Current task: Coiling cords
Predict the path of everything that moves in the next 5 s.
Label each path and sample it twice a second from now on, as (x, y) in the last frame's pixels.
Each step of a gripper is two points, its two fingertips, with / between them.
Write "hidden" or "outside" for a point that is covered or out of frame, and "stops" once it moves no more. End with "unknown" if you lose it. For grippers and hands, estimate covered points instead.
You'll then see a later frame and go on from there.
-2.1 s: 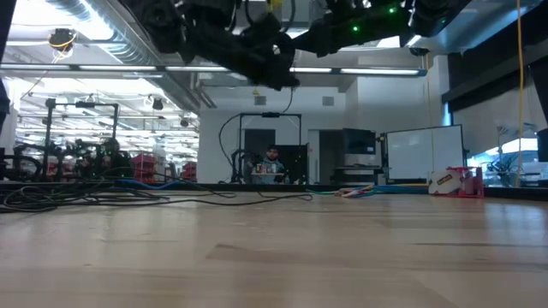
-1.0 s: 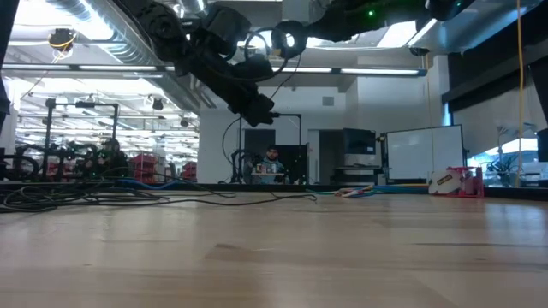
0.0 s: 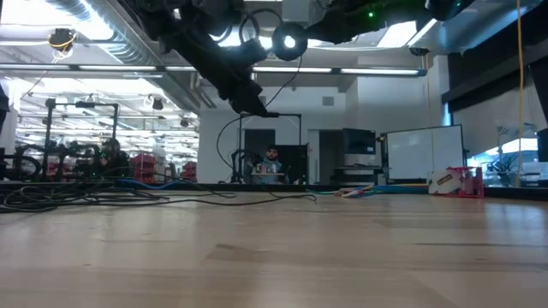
black spool: (289, 41) (289, 42) (289, 47) (290, 54) (284, 64) (280, 63) (281, 55) (280, 49) stops
black cord: (154, 193) (154, 193) (150, 193) (142, 192) (142, 192) (144, 192) (147, 192) stops
robot's left gripper: (263, 111)/(265, 115) (264, 111)/(264, 111) (248, 113)/(248, 113) (236, 63)/(236, 64) (253, 33)/(253, 33) (287, 41)/(288, 40) (302, 62)/(303, 62) (295, 96)/(296, 96) (290, 107)/(291, 107) (278, 88)/(284, 92) (276, 86)/(281, 89)
robot's right gripper: (299, 35)/(300, 35) (299, 35)/(299, 35) (298, 38)/(299, 38) (301, 49)/(301, 49) (296, 60)/(296, 59) (291, 55)/(291, 55) (290, 50)/(290, 50) (290, 44)/(290, 44) stops

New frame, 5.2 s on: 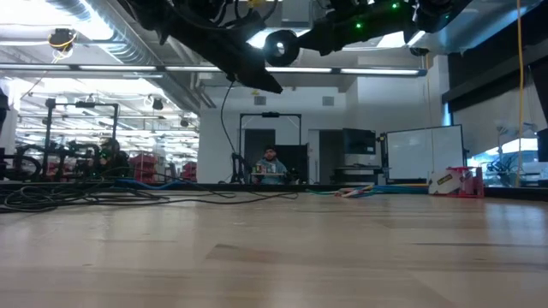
robot's left gripper: (275, 89)/(280, 92) (287, 111)/(292, 116) (274, 91)/(278, 98) (259, 66)/(263, 72) (248, 70)/(252, 74) (216, 87)/(225, 93) (256, 84)/(262, 88) (270, 107)/(277, 113) (266, 105)/(273, 110) (270, 109)/(270, 109) (245, 119)/(246, 119)

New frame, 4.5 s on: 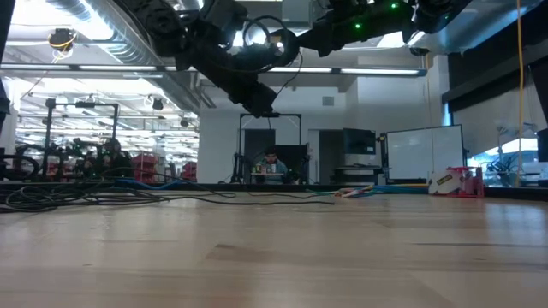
black spool: (281, 47) (281, 48) (283, 53) (284, 58) (286, 62) (285, 59) (289, 54) (290, 43) stops
robot's left gripper: (270, 109)/(270, 109) (245, 119)/(246, 119) (226, 84)/(226, 84) (243, 42)/(243, 42) (287, 37)/(287, 37) (305, 76)/(306, 76) (287, 104)/(287, 104) (269, 128)/(269, 128) (267, 115)/(271, 117) (275, 119)/(280, 122) (278, 126)/(279, 127)
robot's right gripper: (292, 43)/(292, 43) (291, 43)/(291, 43) (294, 55)/(294, 54) (297, 58)/(297, 58) (296, 55)/(296, 55) (293, 49)/(294, 48) (299, 44)/(299, 44) (301, 38)/(301, 37) stops

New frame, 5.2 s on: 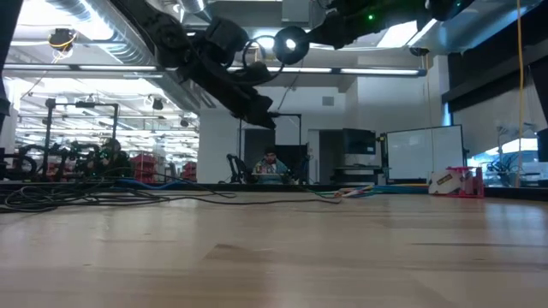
black spool: (291, 45) (291, 52) (290, 60) (286, 63) (284, 60) (287, 56) (288, 52) (288, 49) (289, 45) (289, 51) (289, 51)
black cord: (160, 195) (151, 193) (149, 192) (155, 193) (159, 193) (159, 193) (157, 193) (154, 193) (151, 193) (144, 192) (140, 192)
robot's left gripper: (273, 127)/(273, 127) (249, 80)/(249, 80) (251, 34)/(252, 34) (292, 31)/(292, 30) (307, 74)/(308, 74) (296, 101)/(296, 101) (289, 115)/(290, 116) (290, 114)/(290, 114) (270, 128)/(271, 128) (252, 105)/(252, 105) (248, 51)/(248, 51)
robot's right gripper: (301, 39)/(301, 39) (301, 47)/(302, 47) (300, 58)/(300, 57) (296, 57)/(297, 57) (293, 50)/(294, 50) (297, 44)/(297, 44) (298, 31)/(299, 31) (299, 33)/(299, 33) (299, 37)/(299, 37) (299, 44)/(300, 44) (299, 45)/(300, 45)

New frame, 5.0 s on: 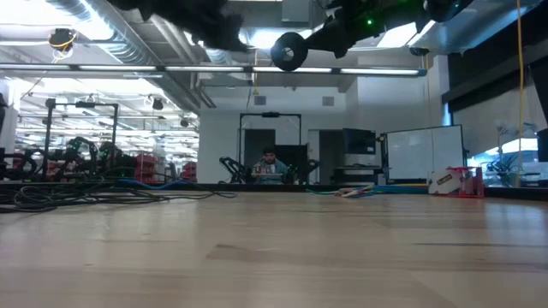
black spool: (289, 51) (286, 52) (288, 56) (287, 50) (286, 50) (288, 48) (290, 44) (293, 50) (293, 57) (292, 61) (292, 62)
black cord: (140, 192) (143, 192) (148, 192) (152, 192) (152, 193) (152, 193) (150, 193) (155, 193) (160, 194) stops
robot's left gripper: (248, 51)/(248, 51) (272, 20)/(272, 20) (304, 34)/(304, 34) (315, 52)/(315, 52) (300, 85)/(301, 86) (294, 100)/(294, 100) (285, 115)/(288, 117) (266, 83)/(270, 87) (267, 53)/(269, 55) (279, 43)/(279, 43) (280, 55)/(281, 56)
robot's right gripper: (299, 45)/(300, 45) (297, 48)/(298, 48) (297, 47)/(297, 47) (297, 44)/(297, 44) (296, 44)/(296, 43) (299, 38)/(299, 38) (301, 33)/(301, 33) (304, 41)/(304, 40) (300, 53)/(300, 53) stops

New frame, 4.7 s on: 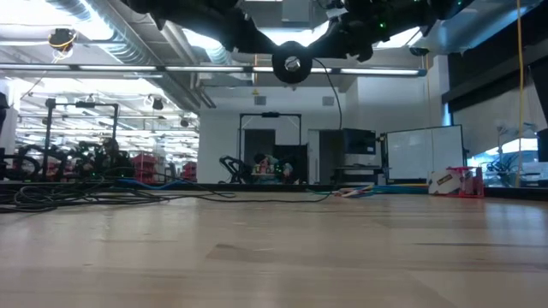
black spool: (292, 62) (292, 62) (291, 62) (290, 63) (291, 59) (292, 53) (294, 47) (297, 33) (300, 19) (300, 18) (300, 24)
black cord: (163, 194) (163, 194) (163, 194) (161, 194) (160, 194) (159, 194) (158, 193) (154, 193) (150, 192) (154, 192) (159, 192)
robot's left gripper: (281, 53)/(282, 53) (281, 57)/(281, 58) (281, 58)/(281, 58) (279, 59)/(279, 59) (283, 41)/(283, 41) (282, 45)/(282, 45) (282, 44)/(282, 44) (288, 25)/(289, 25) outside (291, 12)/(292, 12) (291, 13)/(292, 13)
robot's right gripper: (300, 54)/(300, 54) (299, 52)/(299, 51) (299, 53)/(299, 53) (327, 43)/(327, 39) (351, 97)/(353, 92) (334, 94)/(340, 93) (332, 100)/(333, 100) (325, 90)/(325, 90) (302, 79)/(302, 79) (297, 87)/(300, 87) (326, 59)/(328, 56)

